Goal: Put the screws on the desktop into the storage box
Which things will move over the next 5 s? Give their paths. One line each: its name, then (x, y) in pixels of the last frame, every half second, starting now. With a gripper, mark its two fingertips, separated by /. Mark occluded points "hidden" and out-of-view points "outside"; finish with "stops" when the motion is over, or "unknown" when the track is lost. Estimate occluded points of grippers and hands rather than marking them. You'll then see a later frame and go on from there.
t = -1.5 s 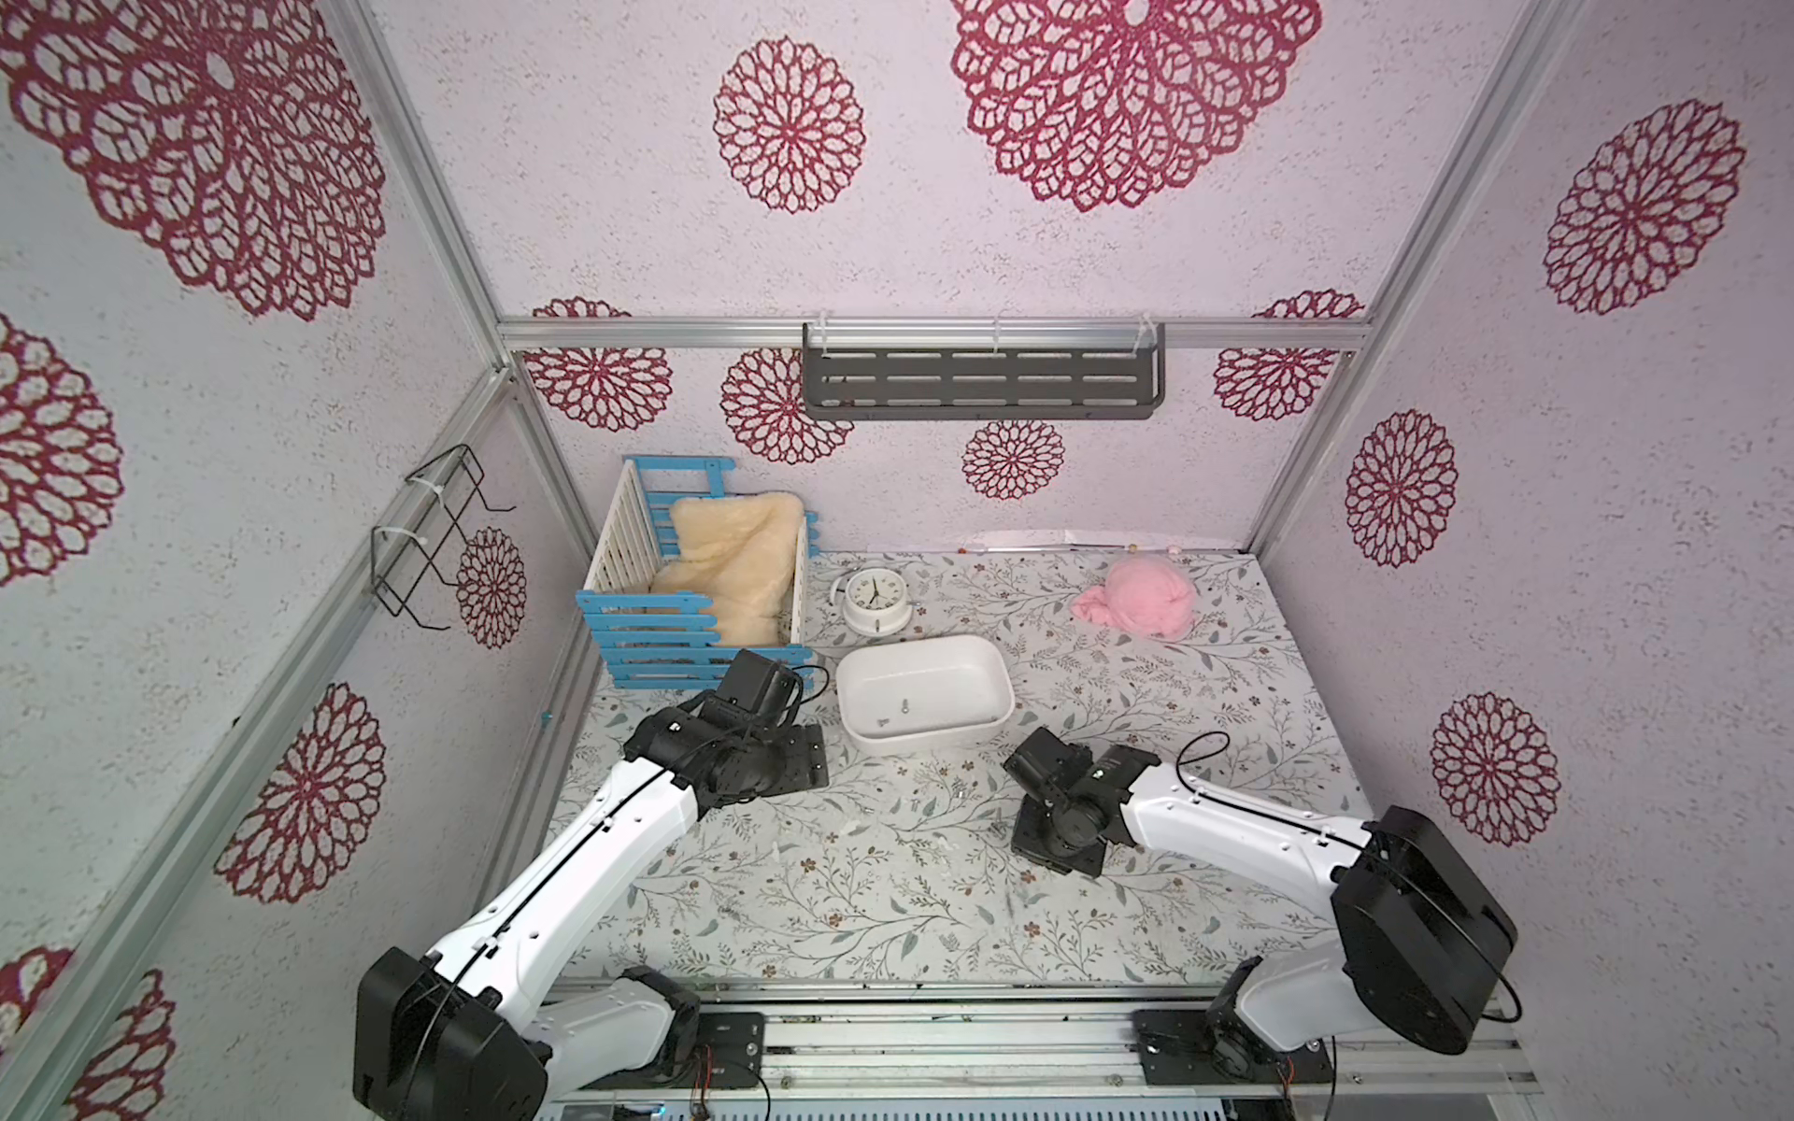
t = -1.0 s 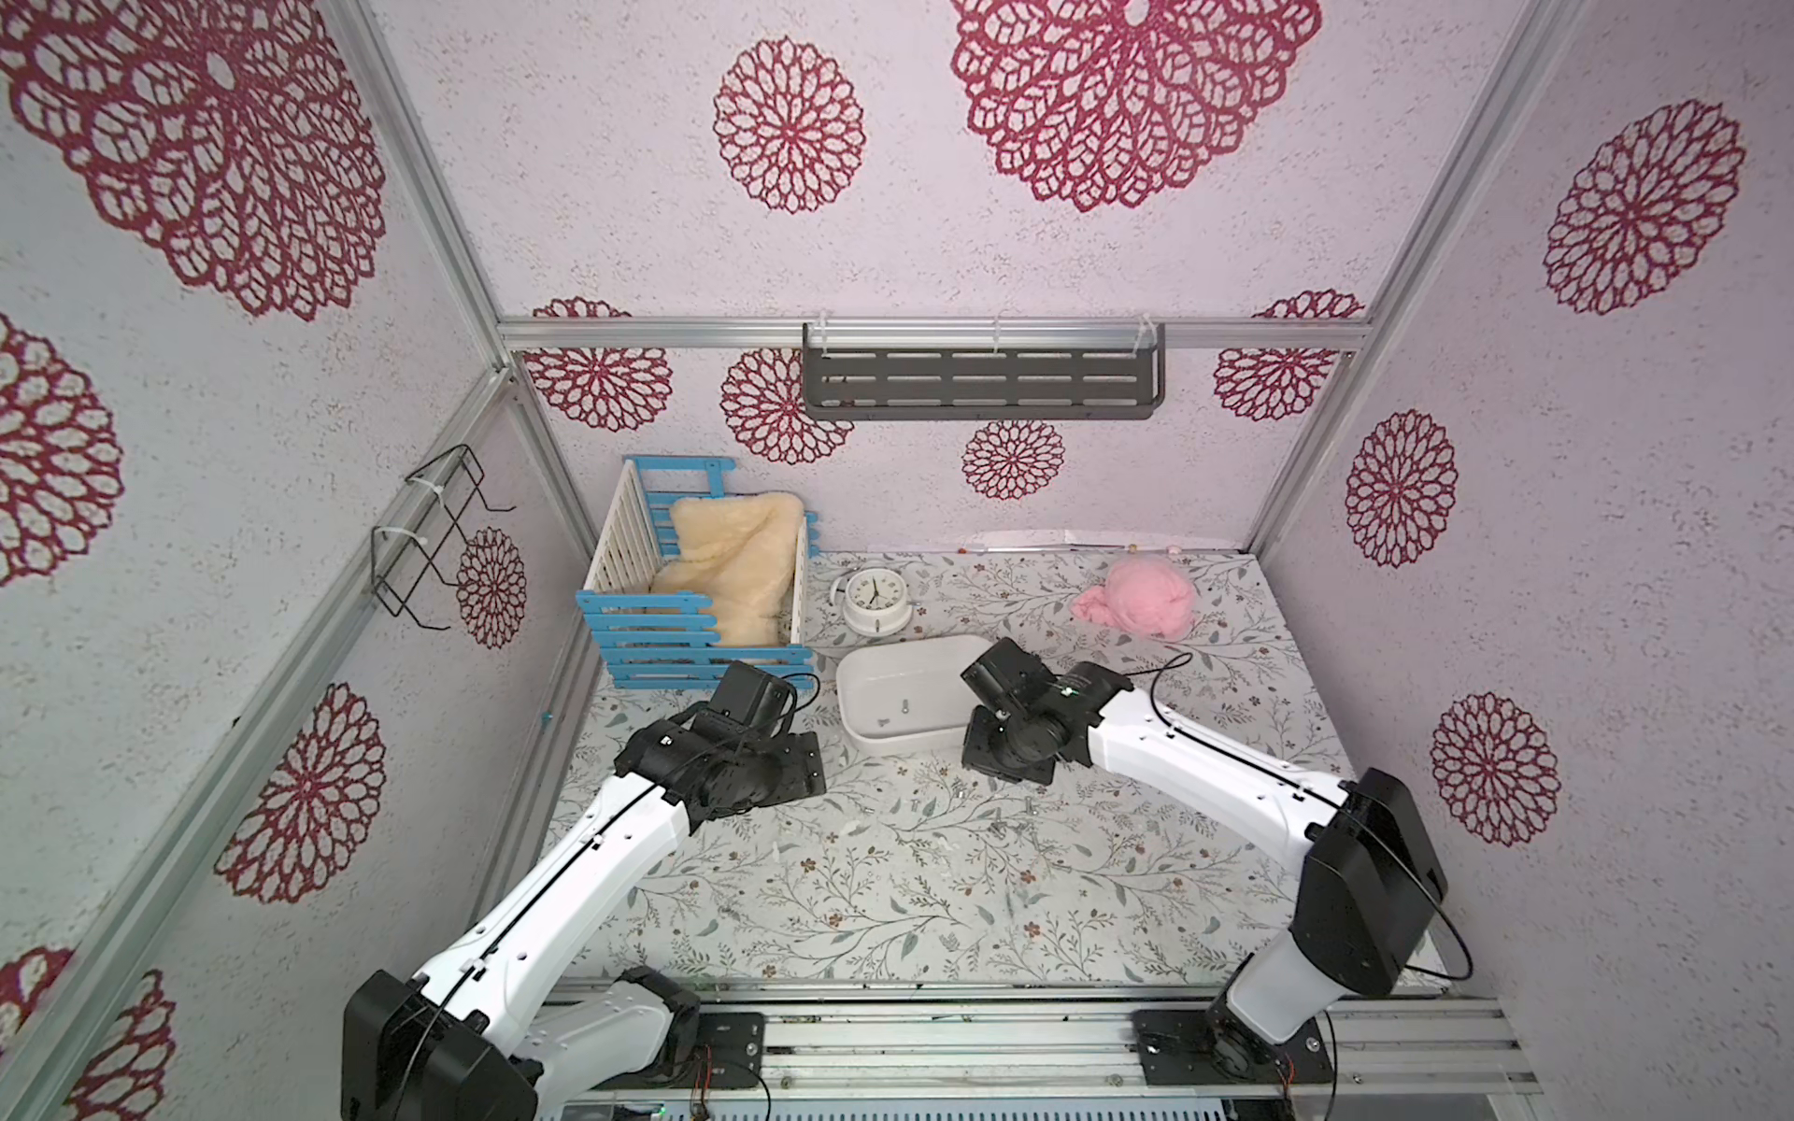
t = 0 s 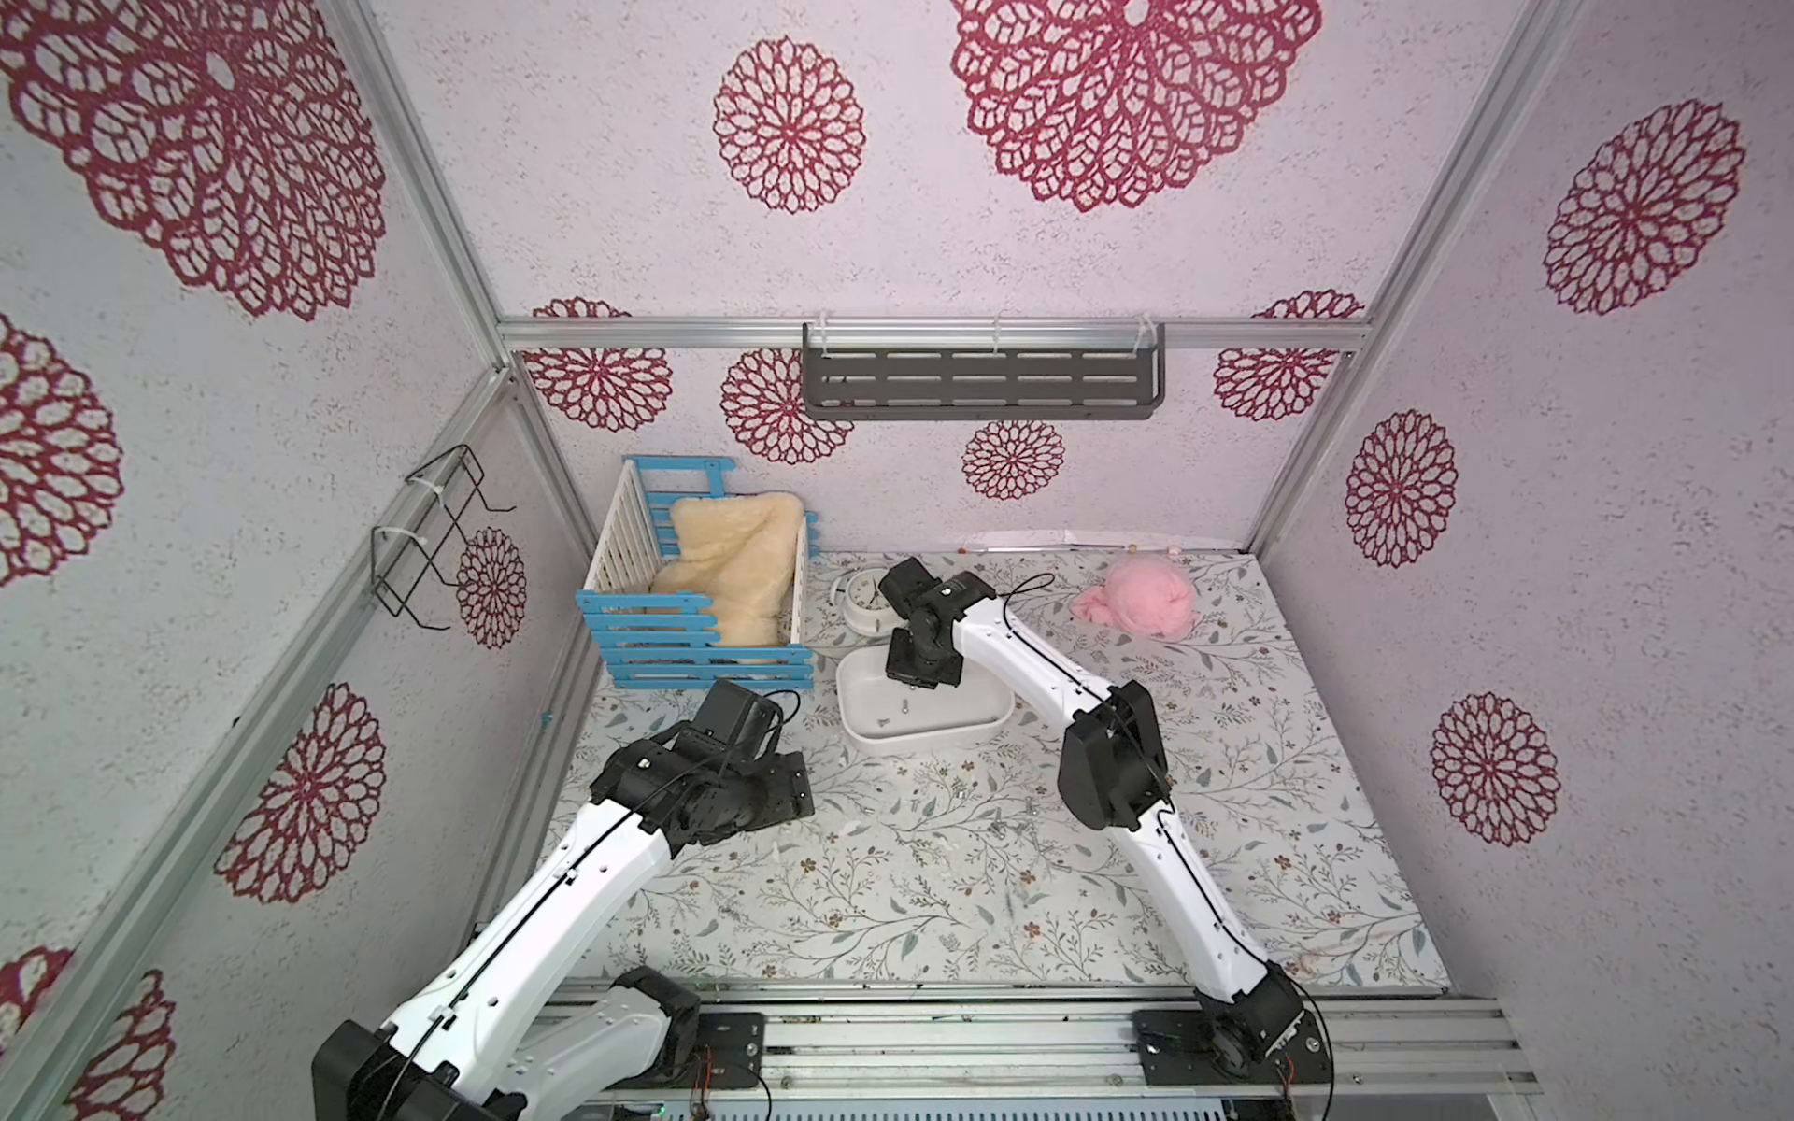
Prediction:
robot's left gripper: (745, 812)/(809, 793) (745, 809)/(810, 793) (754, 800)/(818, 788) (787, 798)/(847, 793) (821, 809)/(869, 810) (853, 799)/(885, 800) (856, 809)/(884, 811) (860, 810)/(881, 812) (864, 812)/(875, 813) (883, 770)/(892, 771) (894, 694)/(904, 695)
robot's right gripper: (914, 677)/(914, 677) (910, 689)/(923, 691) (895, 657)/(914, 658) (965, 735)/(984, 735) (1005, 730)/(1026, 732) (1058, 744)/(1079, 748) stops

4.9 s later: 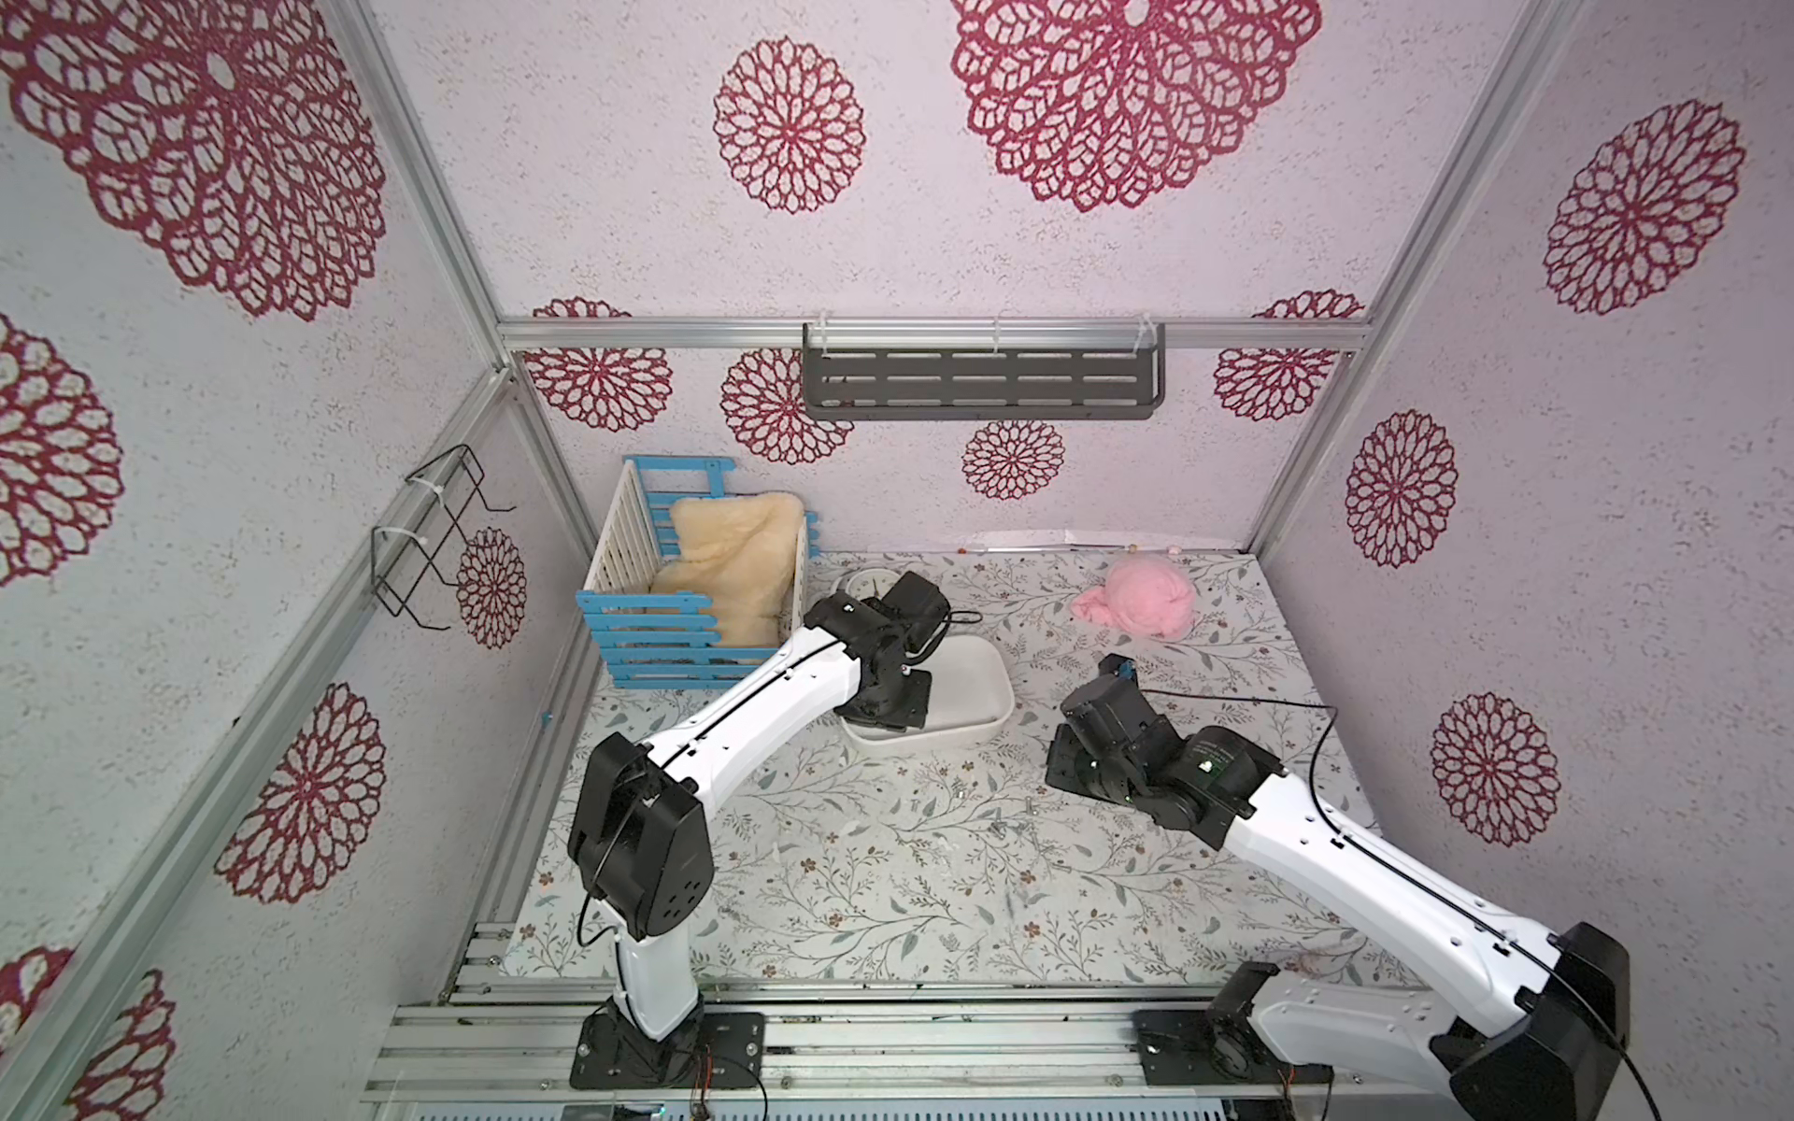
robot's left gripper: (889, 719)/(899, 721) (885, 683)/(893, 684) (888, 697)/(896, 699) (870, 686)/(905, 692) (835, 635)/(887, 640) (811, 683)/(865, 687) (809, 689)/(863, 692) stops
robot's right gripper: (1050, 753)/(1071, 759) (1051, 752)/(1071, 758) (1049, 757)/(1069, 763) (1041, 762)/(1061, 767) (1040, 801)/(1061, 807) (1056, 840)/(1079, 847) (1053, 856)/(1078, 860) (1047, 864)/(1071, 866) (1047, 862)/(1065, 863) (1054, 862)/(1057, 863) (1037, 817)/(1040, 817)

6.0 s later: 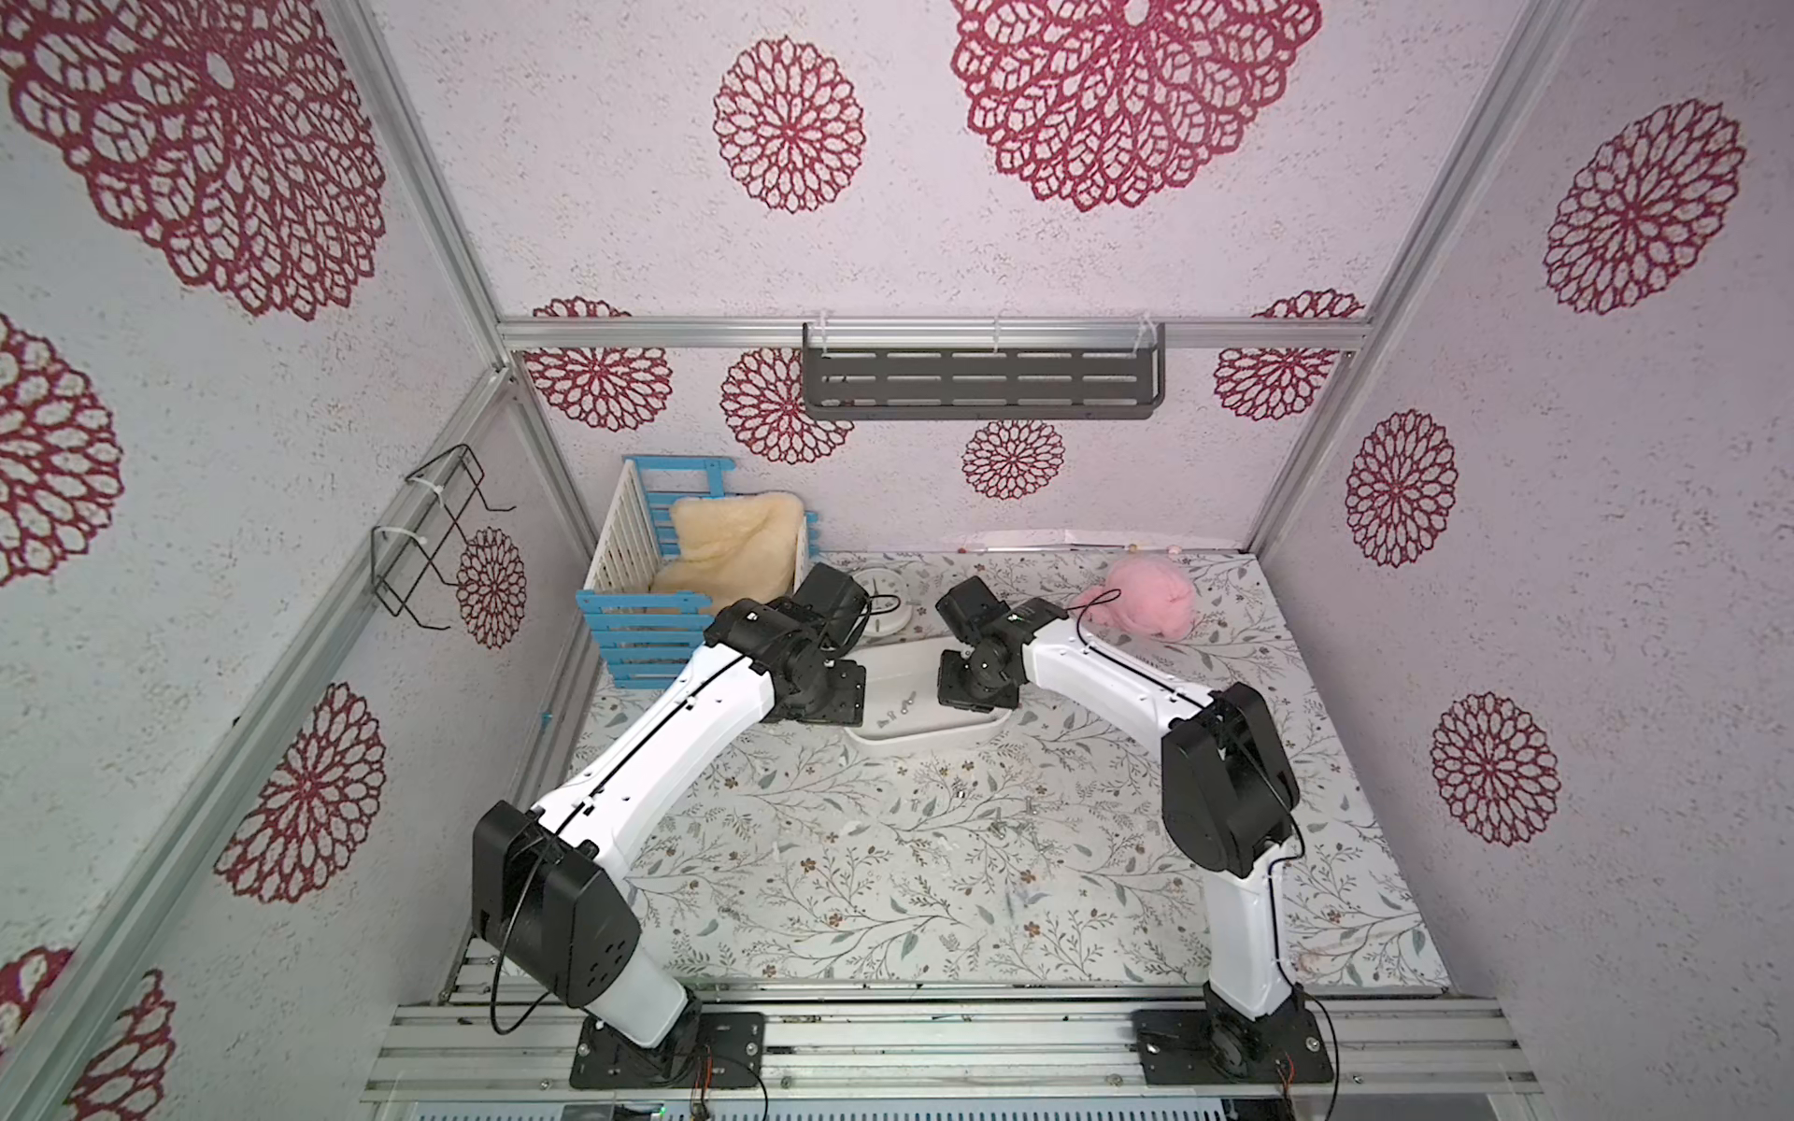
robot's left gripper: (793, 706)/(849, 708) (790, 710)/(847, 711) (786, 713)/(844, 714) (788, 726)/(845, 727) (802, 749)/(857, 753) (832, 763)/(882, 768) (877, 781)/(912, 786) (896, 790)/(928, 795) (900, 807)/(929, 812) stops
robot's right gripper: (960, 698)/(962, 698) (947, 692)/(950, 692) (941, 682)/(953, 684) (957, 650)/(972, 652) (996, 707)/(1012, 711) (1016, 731)/(1032, 735) (1049, 727)/(1066, 733) (1075, 717)/(1093, 724) stops

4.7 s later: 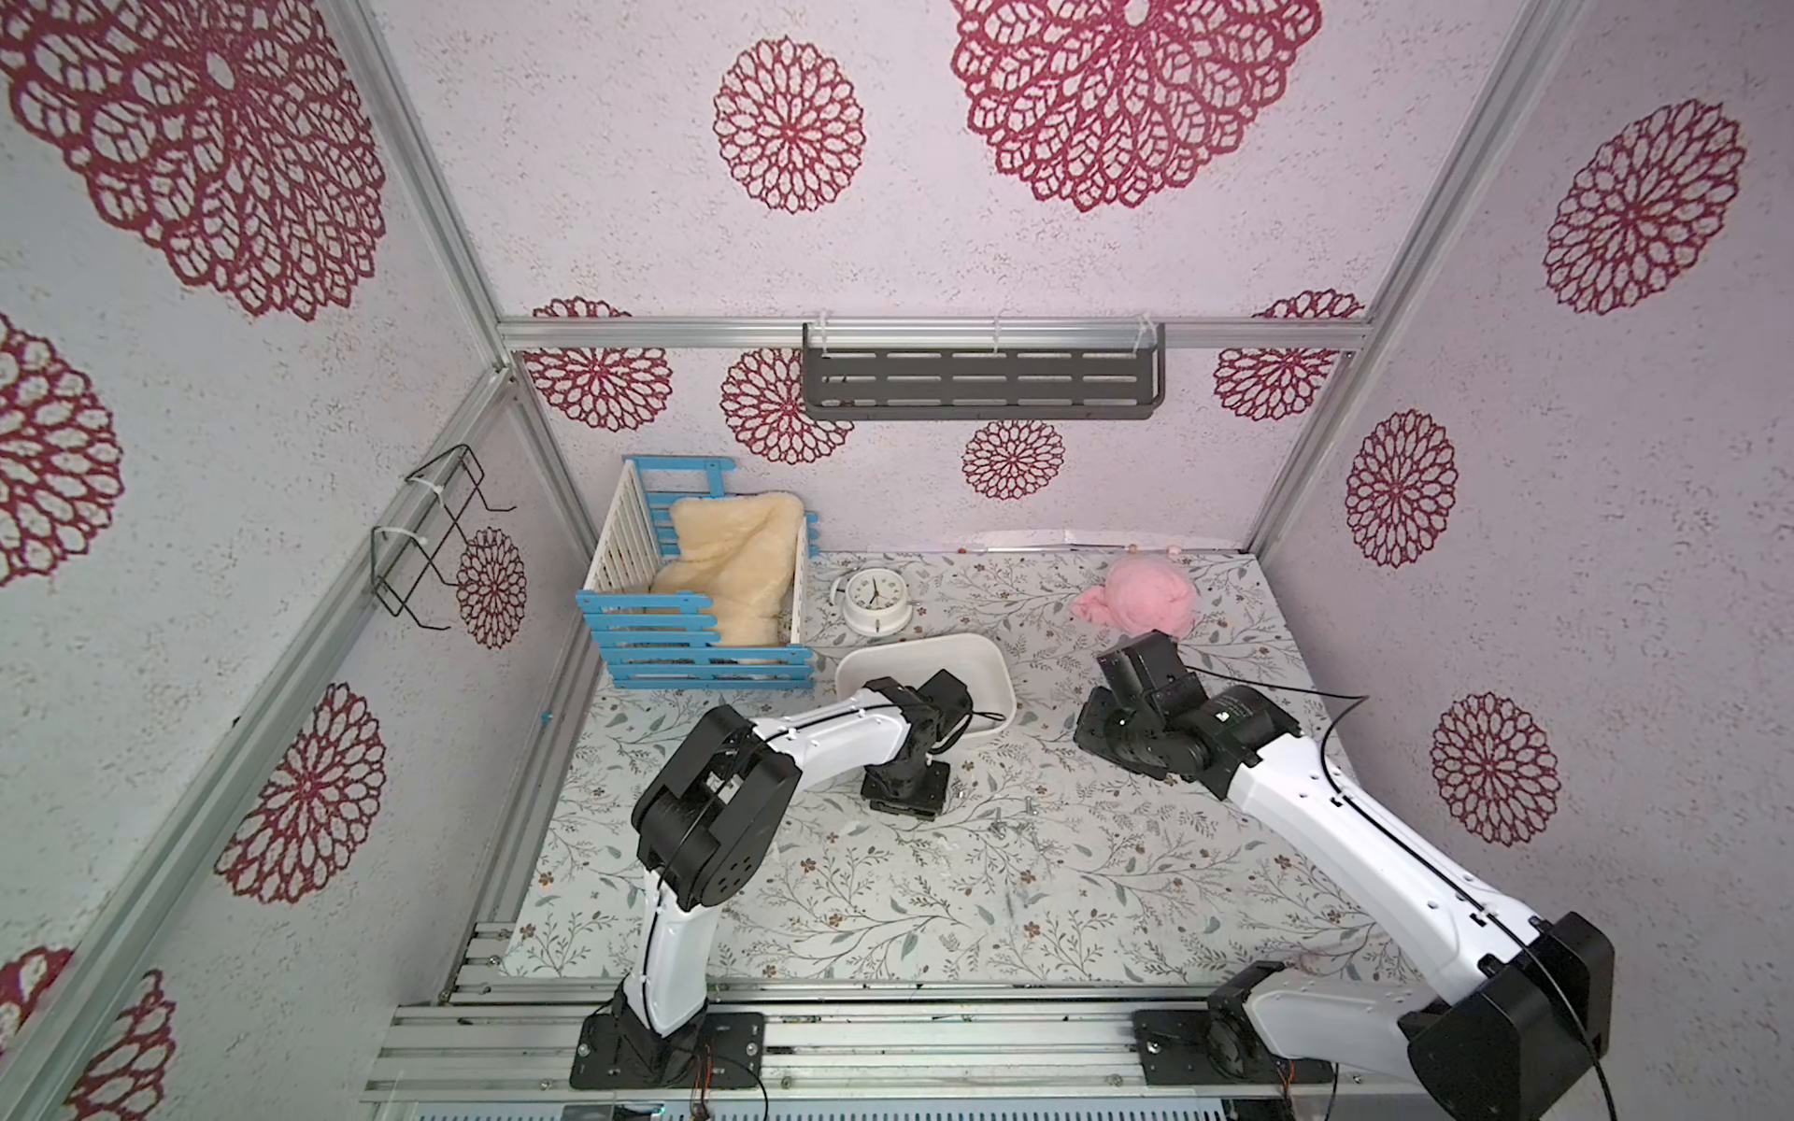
robot's left gripper: (901, 814)/(927, 819) (901, 806)/(929, 813) (901, 805)/(925, 812) (910, 807)/(928, 813) (916, 809)/(925, 812) (912, 798)/(919, 800) (908, 718)/(916, 719) (886, 709)/(894, 711) (880, 708)/(892, 710) (874, 696)/(893, 700) (831, 669)/(864, 672)
robot's right gripper: (1084, 727)/(1102, 735) (1084, 726)/(1102, 734) (1085, 724)/(1102, 733) (1083, 722)/(1101, 731) (1080, 722)/(1097, 730) (1078, 722)/(1095, 730) (1072, 722)/(1089, 731) (1058, 721)/(1075, 729) (1053, 721)/(1070, 729) (1051, 722)/(1068, 730) (1031, 742)/(1049, 749)

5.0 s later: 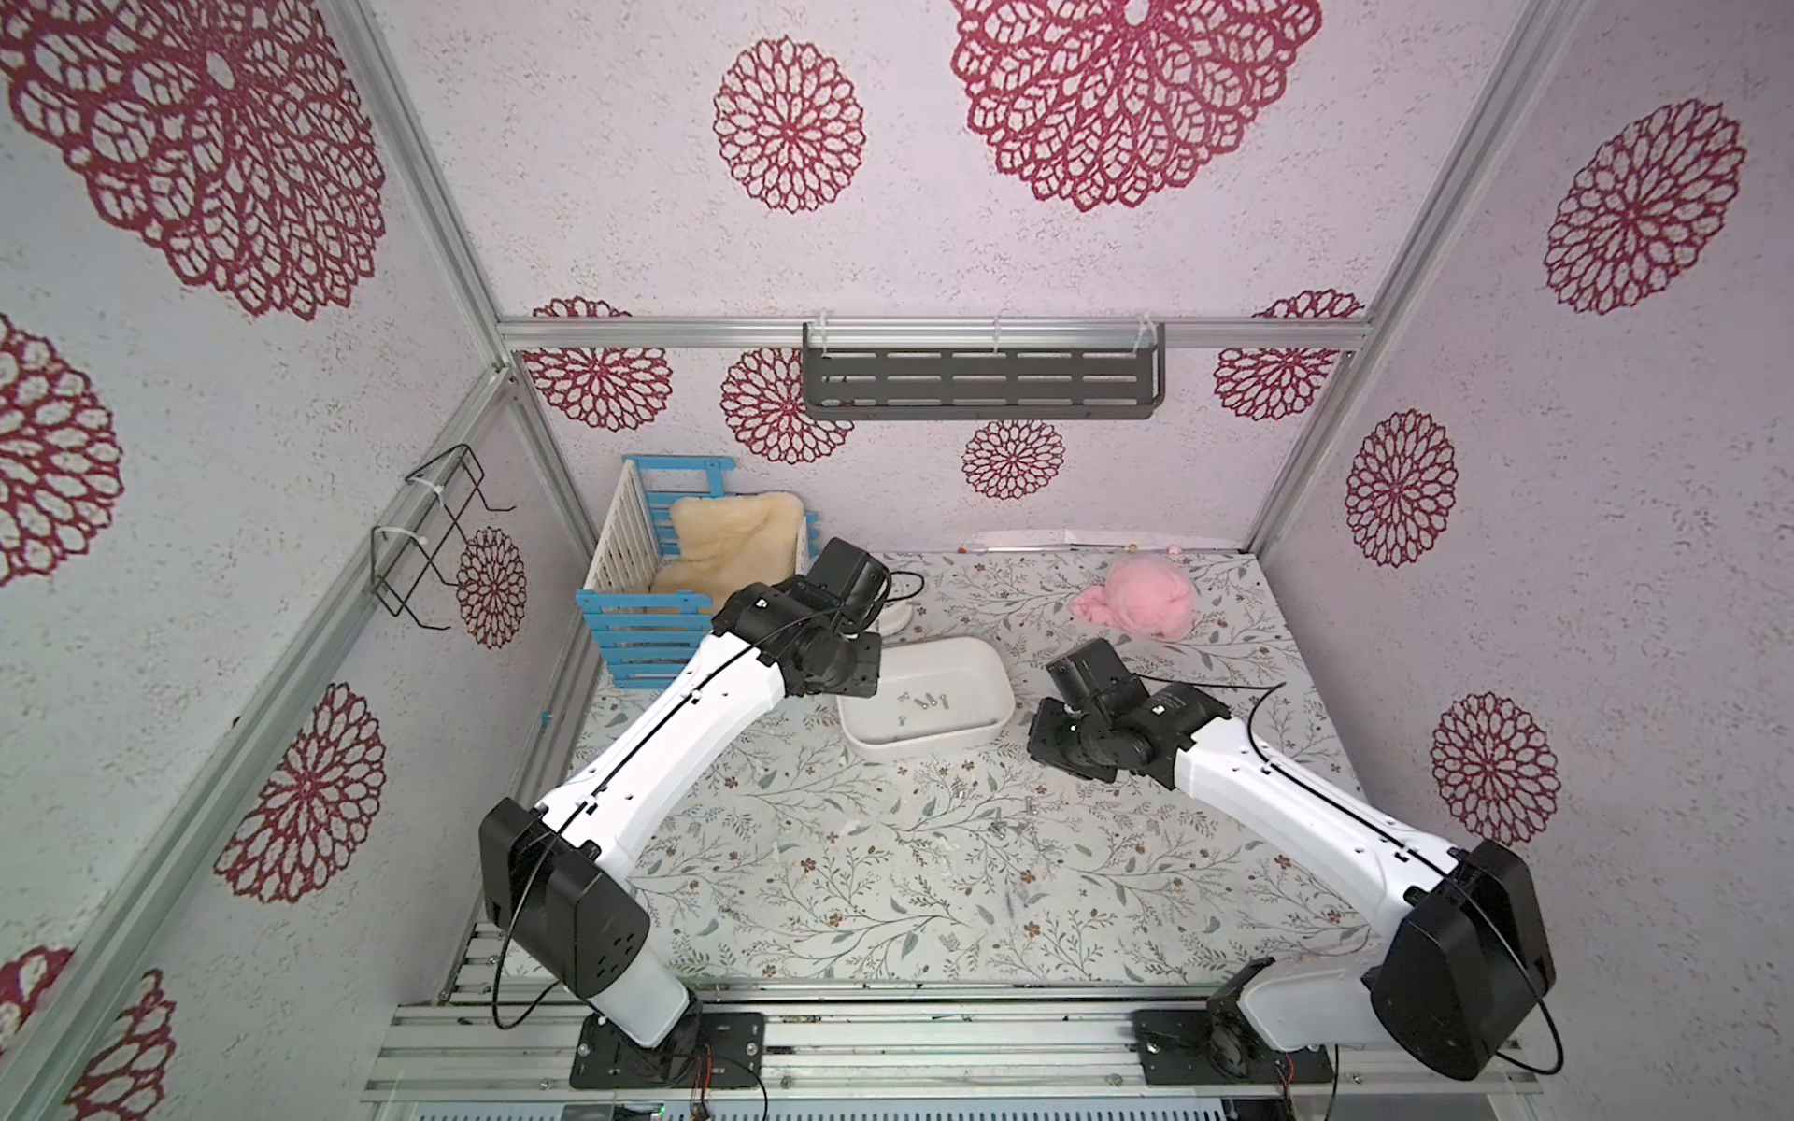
robot's left gripper: (831, 669)/(864, 672) (793, 734)/(831, 734) (778, 761)/(819, 758) (774, 771)/(815, 767) stops
robot's right gripper: (1031, 742)/(1049, 749) (1028, 766)/(1047, 774) (1018, 775)/(1040, 783) (1018, 784)/(1040, 792) (1019, 790)/(1039, 797) (1012, 784)/(1032, 791) stops

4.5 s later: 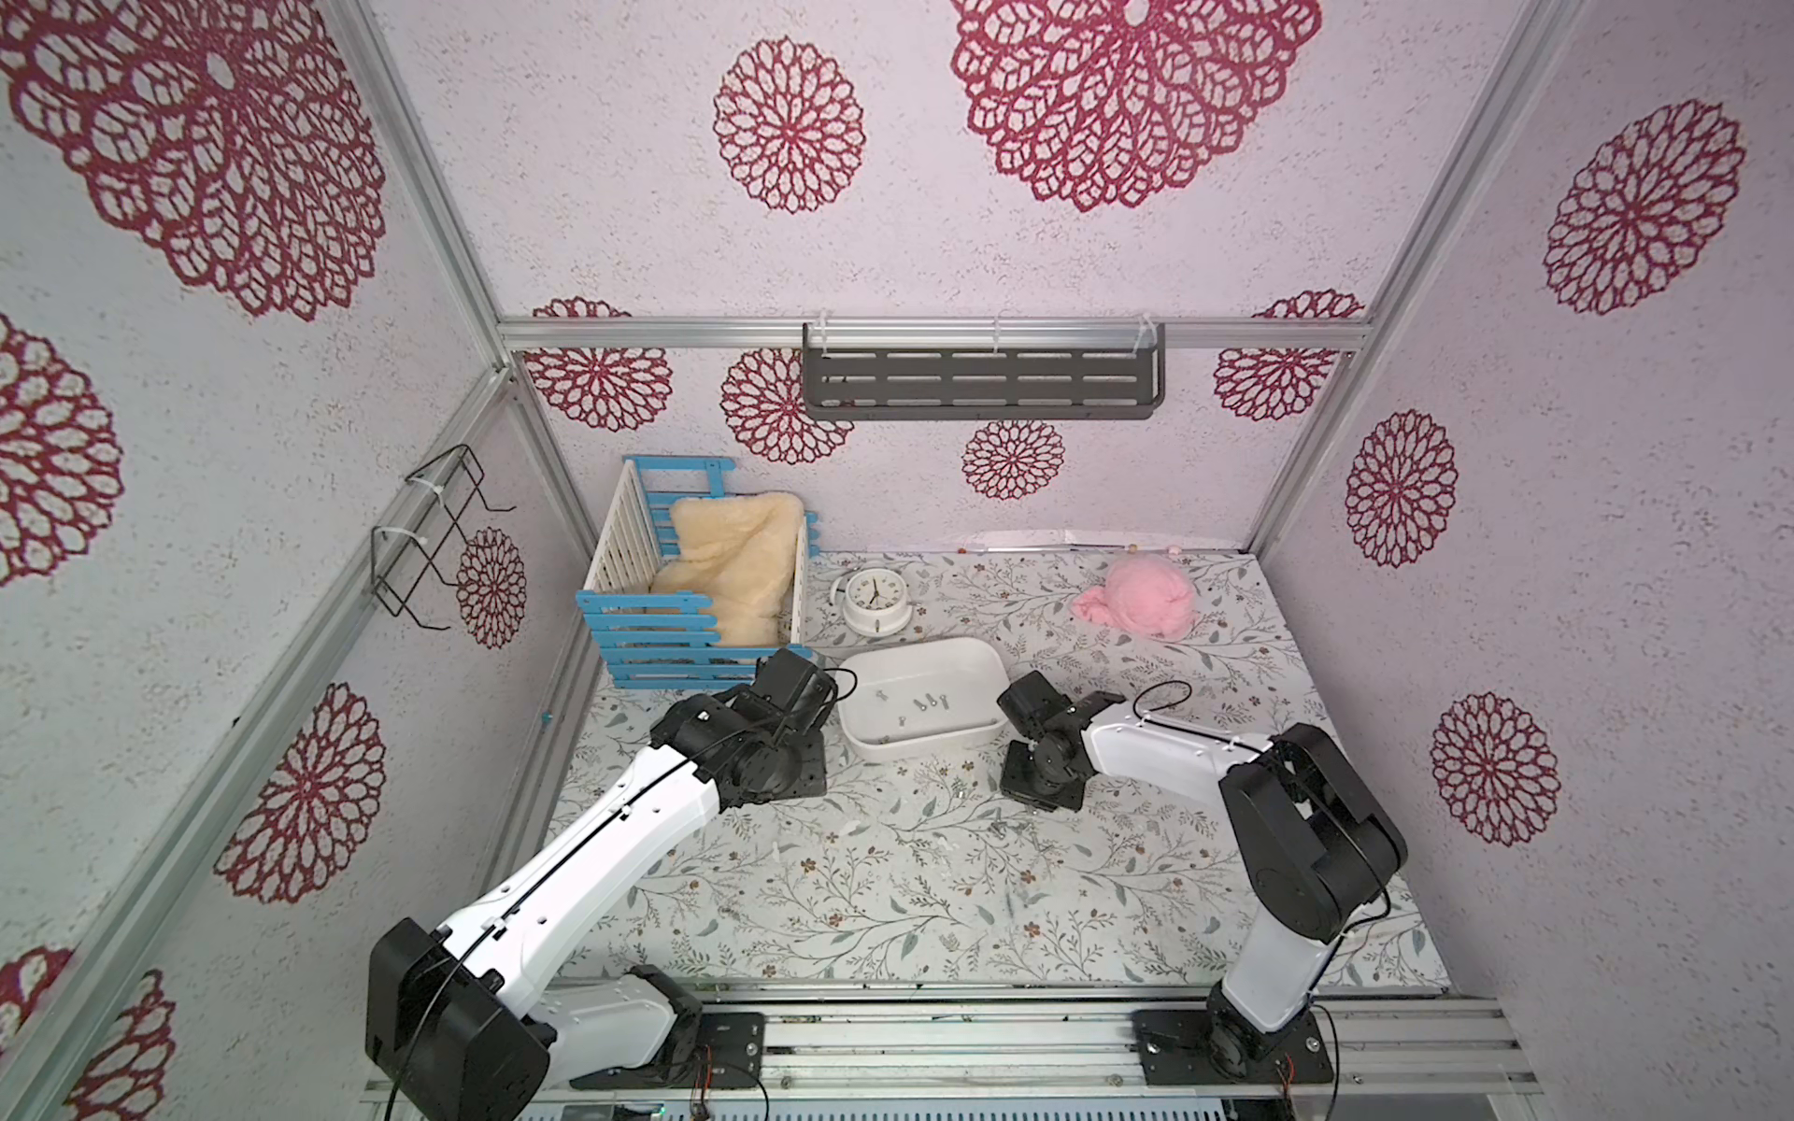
robot's left gripper: (774, 775)/(815, 771) (773, 776)/(814, 771) (772, 778)/(814, 773) (768, 777)/(810, 772) (759, 785)/(802, 779) (758, 790)/(801, 783) (758, 790)/(801, 783) (759, 791)/(801, 784) (766, 800)/(808, 793) (782, 800)/(825, 794) (815, 807)/(860, 803)
robot's right gripper: (1023, 796)/(1027, 797) (1023, 790)/(1026, 791) (1014, 757)/(1017, 758) (971, 670)/(975, 671) (918, 648)/(921, 649) (914, 689)/(916, 690) (907, 680)/(918, 683) (891, 636)/(906, 638) (960, 704)/(977, 706) (1011, 760)/(1027, 764) (1020, 764)/(1039, 768)

